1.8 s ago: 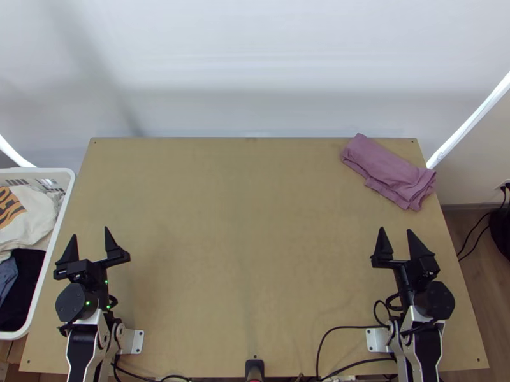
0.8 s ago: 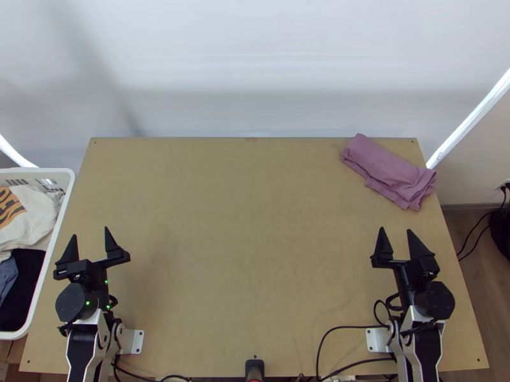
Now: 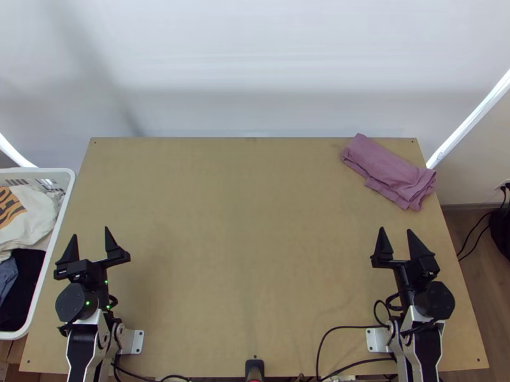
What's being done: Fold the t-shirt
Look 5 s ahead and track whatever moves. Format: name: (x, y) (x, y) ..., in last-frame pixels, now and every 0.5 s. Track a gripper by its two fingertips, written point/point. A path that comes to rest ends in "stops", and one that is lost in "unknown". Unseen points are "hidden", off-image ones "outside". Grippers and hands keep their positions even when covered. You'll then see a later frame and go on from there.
cream printed t-shirt: (19, 217) (19, 217) (19, 217) (19, 217) (19, 217) (20, 213) (23, 205) (59, 195) (123, 205) (164, 219) (212, 224)
robot's left gripper: (94, 229)/(94, 229) (62, 220)/(62, 220) outside outside outside outside outside outside/(6, 94) (139, 142)/(179, 151) (246, 183)/(278, 201) (323, 189)/(355, 210)

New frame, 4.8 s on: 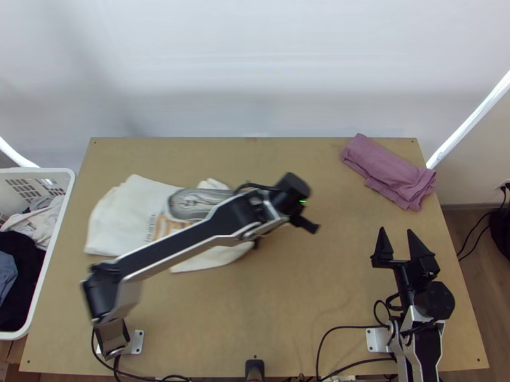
cream printed t-shirt: (186, 223) (226, 224) stops
robot's left gripper: (294, 194)/(324, 214) (343, 198)/(343, 198) (295, 156)/(295, 156) (181, 143)/(181, 143) (103, 197)/(103, 197) (87, 217)/(87, 217) (85, 229)/(85, 229) stops
robot's right gripper: (396, 227)/(396, 227) (396, 227)/(396, 227) (396, 227)/(396, 227) (396, 227)/(396, 227) (396, 227)/(396, 227) (382, 229)/(382, 229) (349, 232)/(349, 232) (299, 254)/(299, 254) (284, 268)/(284, 268) (279, 258)/(279, 258) (274, 241)/(274, 241)

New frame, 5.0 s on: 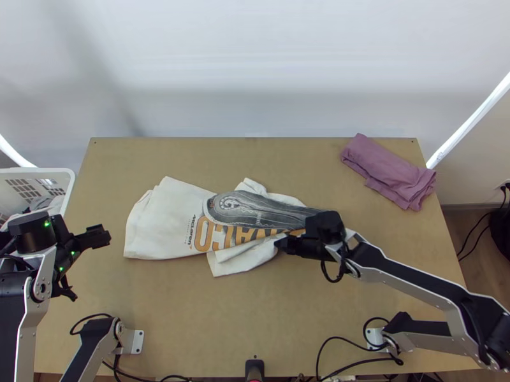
cream printed t-shirt: (227, 224) (228, 222) (229, 217) (229, 217) (229, 214) stops
robot's left gripper: (85, 229)/(85, 229) (88, 227)/(88, 227) (140, 251)/(140, 251) (142, 250)/(142, 250) (145, 244)/(145, 244) (122, 178)/(122, 178) (142, 153)/(142, 153) (167, 166)/(167, 166) (142, 171)/(142, 171) (148, 175)/(148, 175) (148, 172)/(148, 172)
robot's right gripper: (274, 241)/(274, 241) (289, 210)/(289, 210) (296, 189)/(296, 189) (295, 189)/(295, 189) (298, 187)/(298, 187) (302, 187)/(302, 187) (307, 189)/(307, 189) (302, 190)/(302, 190) (299, 191)/(299, 191) stops

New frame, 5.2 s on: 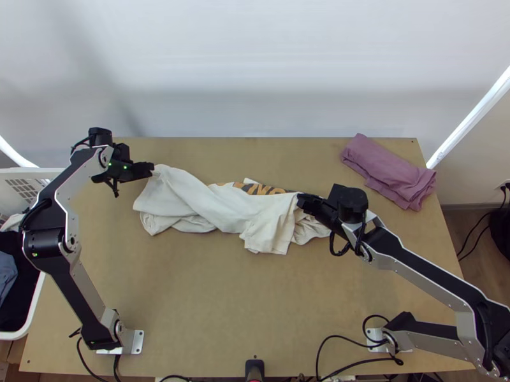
cream printed t-shirt: (229, 210) (229, 210) (229, 210) (229, 203) (227, 181) (228, 168) (242, 182) (255, 195) (254, 265) (251, 258) (247, 249)
robot's left gripper: (150, 174)/(150, 174) (154, 172)/(154, 172) (158, 171)/(158, 171) (136, 146)/(136, 146) (109, 119)/(109, 119) (65, 69)/(65, 69) (2, 42)/(2, 42) outside (22, 171)/(22, 171) (117, 189)/(117, 189) (134, 172)/(134, 172)
robot's right gripper: (298, 192)/(298, 192) (297, 192)/(297, 192) (297, 192)/(297, 192) (304, 188)/(304, 188) (326, 127)/(326, 127) (330, 53)/(360, 66) (400, 1)/(434, 18) outside (471, 150)/(471, 150) (350, 172)/(350, 172) (317, 153)/(334, 160)

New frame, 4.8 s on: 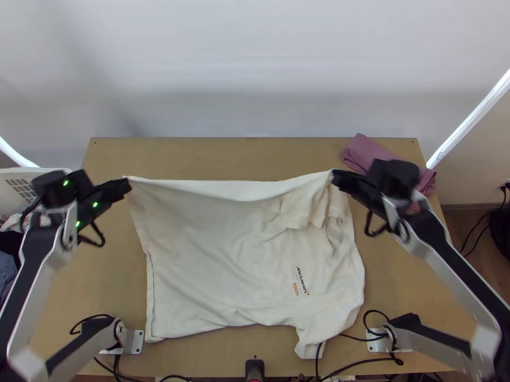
cream printed t-shirt: (249, 255) (245, 240) (238, 221) stops
robot's left gripper: (129, 178)/(129, 178) (136, 153)/(136, 153) (143, 140)/(143, 140) (151, 137)/(151, 137) (139, 135)/(139, 135) (118, 132)/(118, 132) (113, 139)/(113, 139) (113, 143)/(113, 143) (115, 144)/(115, 144) (121, 165)/(121, 165) (119, 240)/(119, 240)
robot's right gripper: (333, 167)/(333, 167) (317, 142)/(323, 145) (307, 127)/(312, 130) (308, 124)/(308, 124) (316, 133)/(316, 133) (349, 214)/(349, 214) (352, 261)/(352, 261) (345, 269)/(345, 269) (338, 268)/(338, 268) stops

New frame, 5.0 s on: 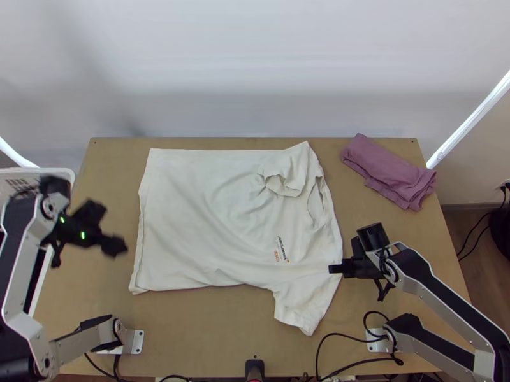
cream printed t-shirt: (238, 221) (238, 221) (238, 221) (238, 221) (238, 219) (238, 211) (229, 181) (218, 133) (217, 97) (235, 118) (255, 147)
robot's left gripper: (119, 247)/(119, 247) (127, 290)/(127, 290) (134, 290)/(134, 290) (139, 280)/(139, 280) (130, 269)/(130, 269) (134, 231)/(134, 231) (106, 159)/(106, 159) (68, 91)/(68, 91) (44, 43)/(44, 43) outside outside
robot's right gripper: (340, 266)/(340, 266) (339, 264)/(339, 264) (339, 263)/(339, 263) (339, 262)/(339, 262) (342, 259)/(342, 259) (336, 230)/(336, 230) (336, 160)/(336, 160) (354, 72)/(354, 72) (388, 21)/(388, 21) outside outside

